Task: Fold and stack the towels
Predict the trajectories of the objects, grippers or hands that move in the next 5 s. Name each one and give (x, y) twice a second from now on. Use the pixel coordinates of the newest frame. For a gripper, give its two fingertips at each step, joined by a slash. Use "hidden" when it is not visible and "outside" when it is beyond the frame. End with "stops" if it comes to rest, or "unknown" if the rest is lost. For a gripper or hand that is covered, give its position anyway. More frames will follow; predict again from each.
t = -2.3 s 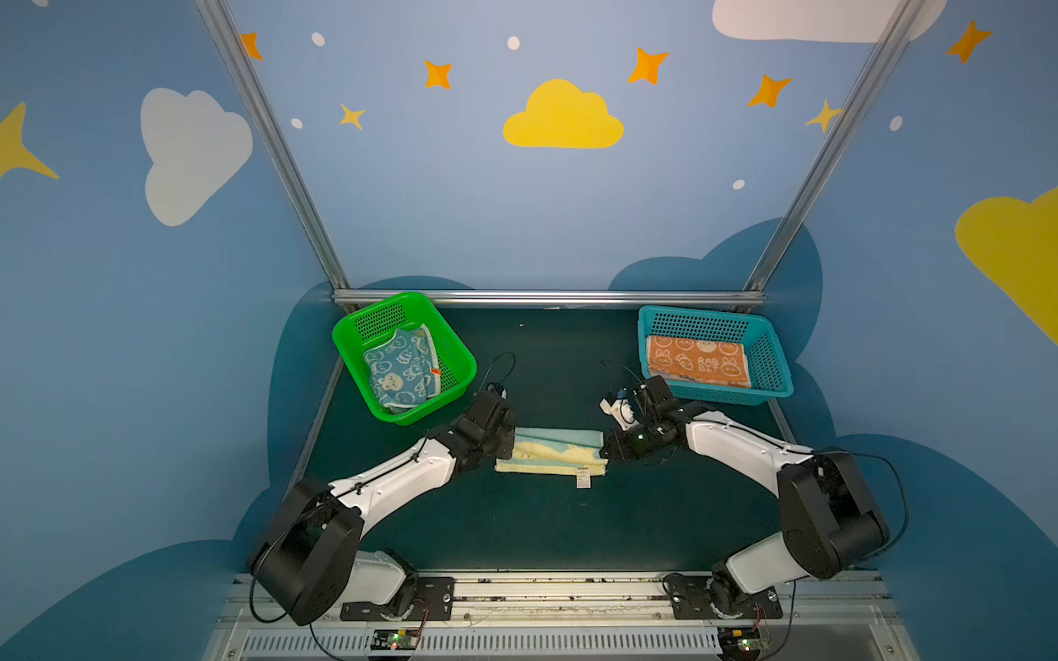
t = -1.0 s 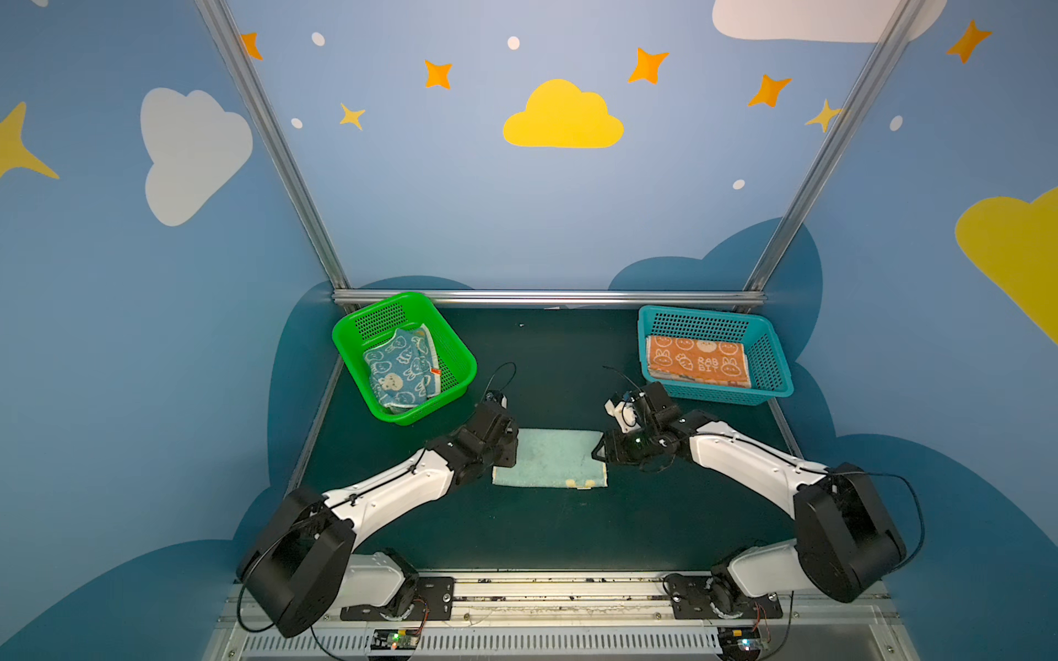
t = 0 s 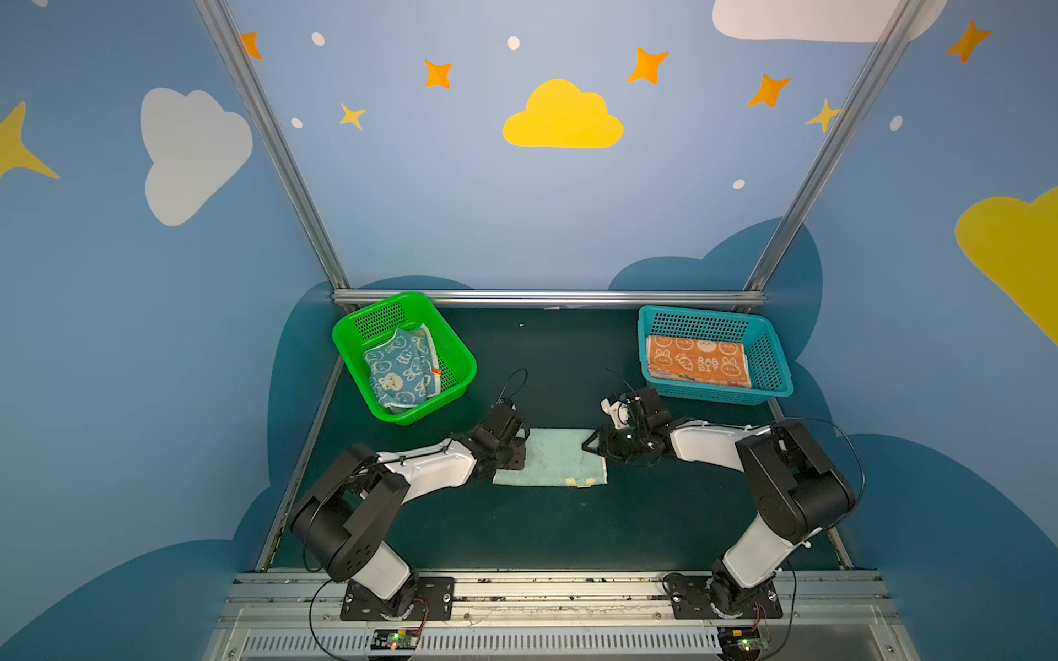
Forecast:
pale teal towel: (550, 458) (569, 429) (587, 400) (605, 372) (636, 355) (668, 339) (691, 349) (696, 357) stops
robot's left gripper: (508, 450)/(524, 452) (506, 449)/(526, 452) (490, 436)/(528, 440) (484, 439)/(522, 443) (481, 435)/(519, 438) (476, 436)/(515, 438) (474, 438)/(513, 440) (473, 437)/(513, 439) (474, 411)/(515, 415) (445, 382)/(487, 379) (408, 368)/(449, 357)
robot's right gripper: (584, 448)/(594, 451) (579, 443)/(579, 443) (601, 387)/(601, 387) (628, 344)/(628, 344) (667, 333)/(667, 333) (703, 330)/(703, 330) (721, 342)/(721, 342) (710, 345)/(739, 351) (696, 337)/(728, 341) (658, 342)/(694, 344) (653, 369)/(689, 374)

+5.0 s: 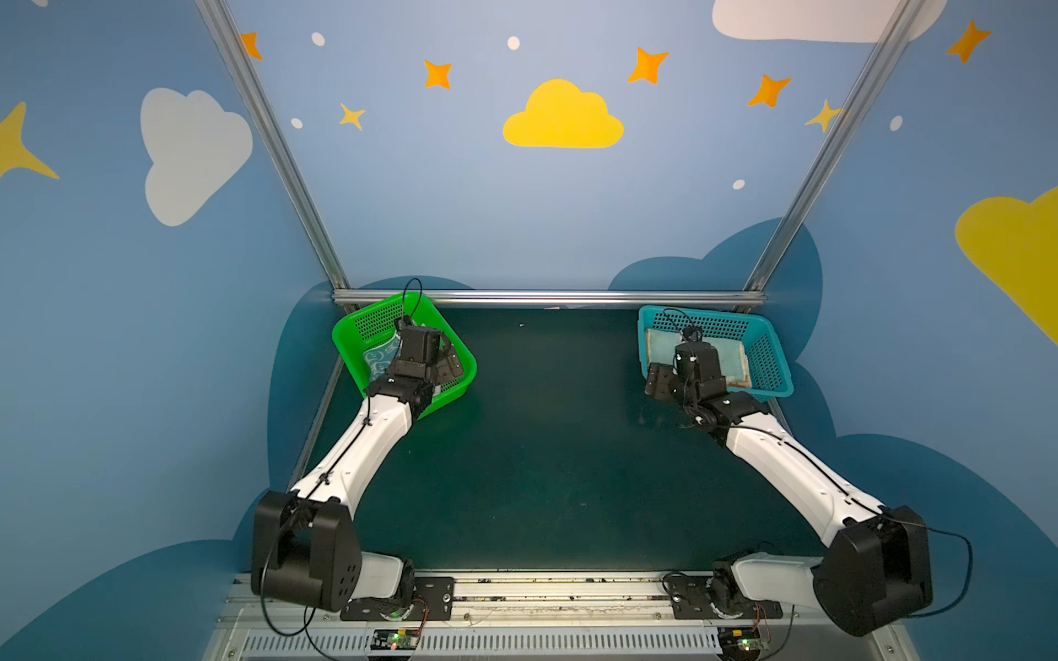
blue and cream patterned towel: (403, 367) (403, 367) (403, 367) (408, 372) (430, 355) (493, 355) (561, 400) (572, 438) (562, 440) stops
robot's left gripper: (408, 368)/(449, 357) (393, 362)/(428, 350) (412, 370)/(427, 365) (421, 360)/(421, 360) (445, 312)/(445, 312) (518, 328)/(518, 328) (596, 382)/(596, 382) (603, 407)/(603, 407) (538, 422)/(548, 421) (525, 422)/(554, 420) (507, 406)/(539, 407)
robot's right gripper: (653, 369)/(689, 374) (601, 407)/(634, 399) (594, 421)/(620, 414) (590, 423)/(613, 417) (589, 421)/(612, 415) (620, 417)/(644, 416) (645, 414)/(671, 414) (642, 425)/(667, 418) (618, 436)/(634, 415) (619, 435)/(629, 415) (613, 441)/(619, 422)

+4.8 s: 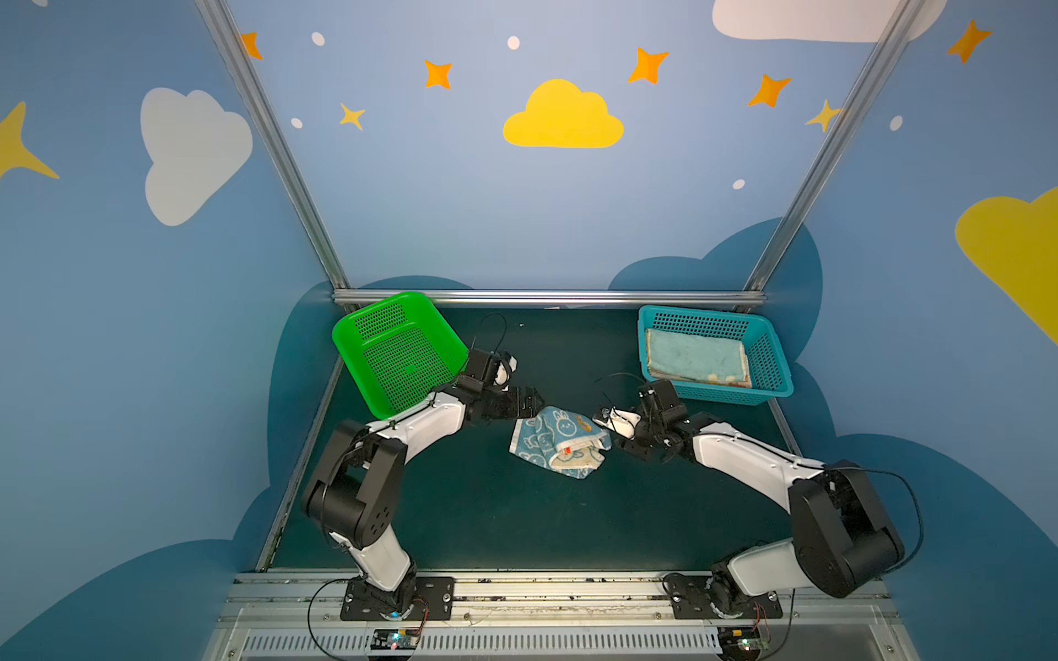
blue and cream patterned towel: (560, 441) (559, 441) (559, 441) (561, 438) (564, 435) (570, 432) (584, 430) (585, 430) (586, 430) (574, 436) (574, 437)
robot's left gripper: (512, 405)/(544, 406) (503, 408)/(536, 408) (500, 408)/(533, 408) (499, 408)/(532, 408) (498, 407)/(532, 410) (543, 421)/(574, 438) (587, 426)/(613, 447) (587, 428)/(602, 436) (588, 422)/(588, 422) (555, 427)/(556, 427) (540, 445)/(541, 445)
robot's right gripper: (617, 442)/(624, 423) (606, 439)/(610, 422) (599, 436)/(602, 423) (591, 425)/(591, 425) (591, 384)/(591, 384) (629, 384)/(629, 384) (647, 381)/(647, 381) (652, 386)/(652, 386) (653, 390)/(653, 390) (618, 416)/(618, 416) (590, 422)/(590, 422)

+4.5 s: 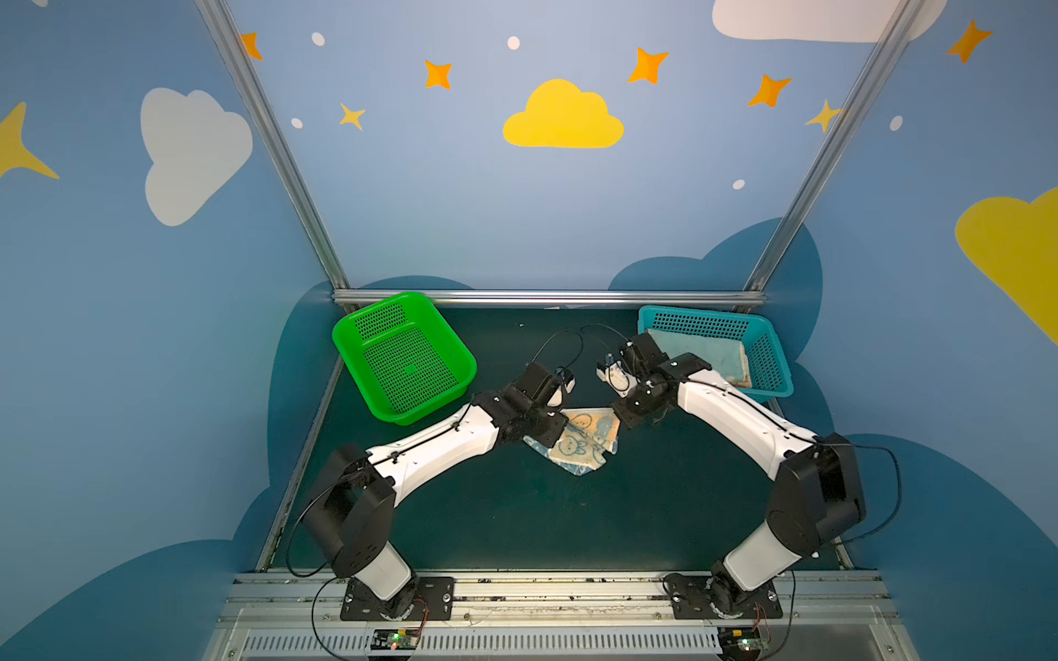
blue and cream patterned towel: (574, 436) (574, 437) (574, 438) (574, 440) (578, 435) (582, 431) (586, 427) stops
robot's left gripper: (559, 423)/(559, 423) (540, 445)/(540, 445) (541, 444)/(541, 444) (538, 444)/(539, 444) (537, 446)/(539, 447) (531, 438)/(547, 447) (540, 432)/(558, 443) (542, 432)/(559, 439) (548, 428)/(559, 431) (554, 428)/(562, 429) (555, 435)/(566, 438)
robot's right gripper: (621, 413)/(621, 413) (591, 423)/(591, 423) (582, 420)/(585, 417) (580, 424)/(585, 421) (579, 429)/(579, 429) (596, 402)/(596, 402) (609, 402)/(609, 402) (624, 399)/(624, 399) stops

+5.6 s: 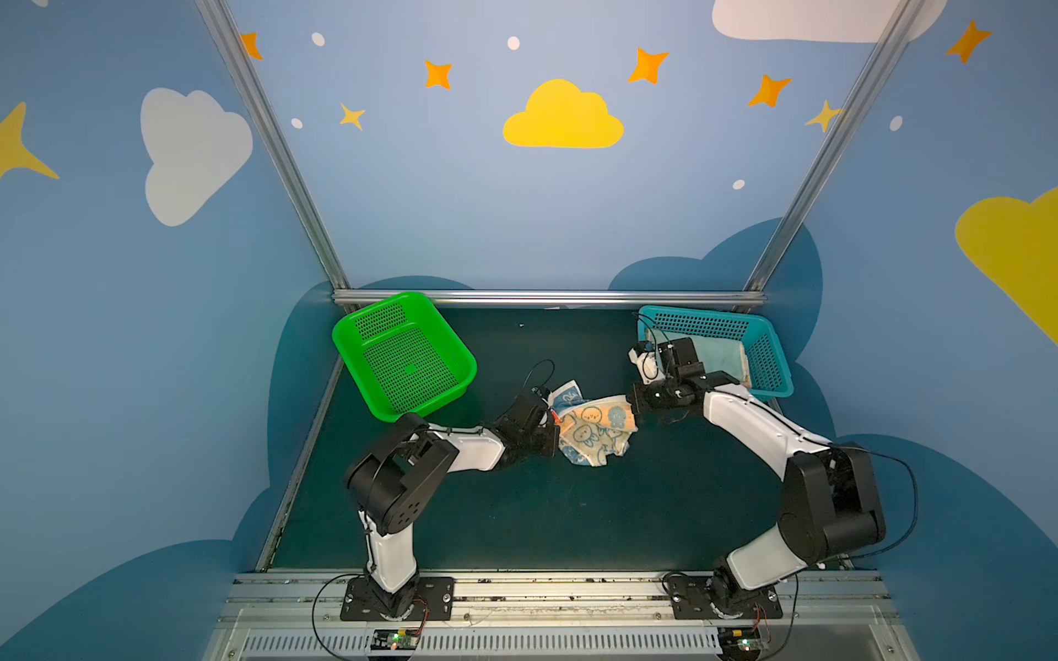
blue and cream patterned towel: (592, 425) (594, 405) (595, 370) (608, 360) (603, 376) (589, 397) (550, 441) (532, 435) stops
robot's left gripper: (558, 436)/(558, 436) (546, 365)/(547, 365) (541, 335)/(541, 335) (539, 330)/(539, 330) (532, 328)/(532, 328) (523, 340)/(523, 340) (510, 339)/(510, 339) (532, 340)/(532, 340) (544, 337)/(544, 337) stops
robot's right gripper: (628, 397)/(628, 397) (637, 369)/(637, 369) (661, 322)/(661, 322) (684, 302)/(684, 302) (681, 308)/(681, 308) (702, 328)/(702, 328) (701, 311)/(701, 311) (605, 384)/(610, 376) (547, 435)/(555, 421) (544, 418)/(554, 406) (557, 423)/(565, 414)

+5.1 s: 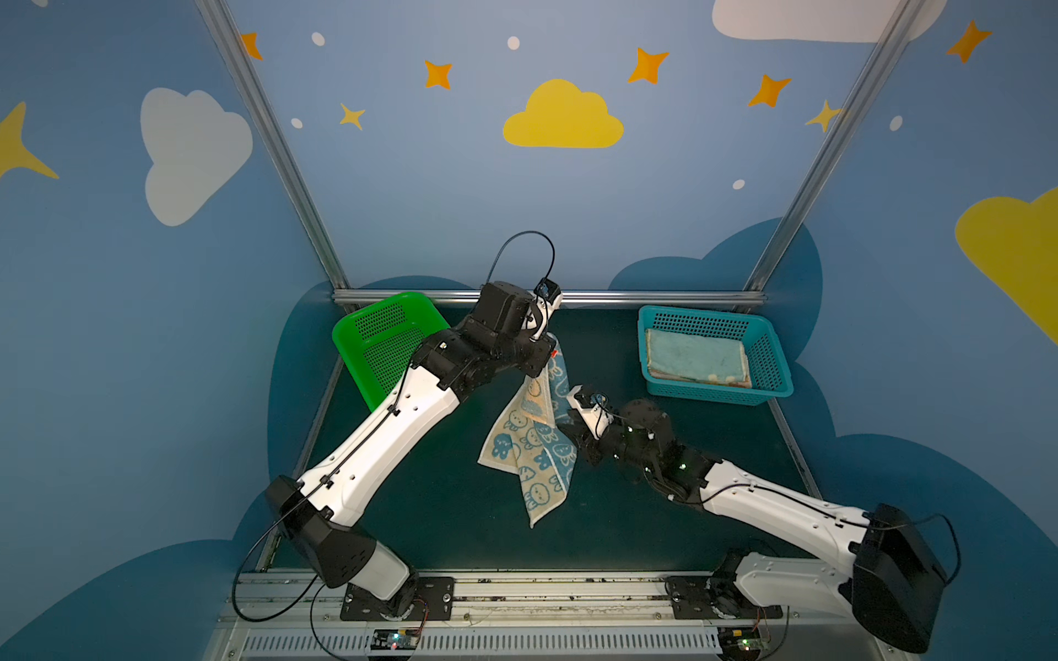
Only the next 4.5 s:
blue and cream patterned towel: (532, 433) (532, 433) (532, 433) (537, 430) (562, 412) (565, 410) (564, 412) (563, 411) (567, 404) (567, 416)
robot's left gripper: (545, 337)/(545, 337) (545, 337)/(545, 337) (545, 337)/(545, 337) (536, 334)/(536, 334) (533, 329)/(534, 329) (524, 358)/(524, 358) (515, 324)/(515, 325) (517, 319)/(518, 319) (523, 324)/(523, 324) (521, 352)/(521, 352)
robot's right gripper: (559, 424)/(567, 414) (548, 431)/(555, 422) (546, 415)/(546, 415) (588, 387)/(588, 387) (631, 341)/(631, 341) (657, 362)/(657, 362) (633, 335)/(633, 335) (619, 318)/(619, 318) (618, 326)/(618, 326) (615, 362)/(615, 362)

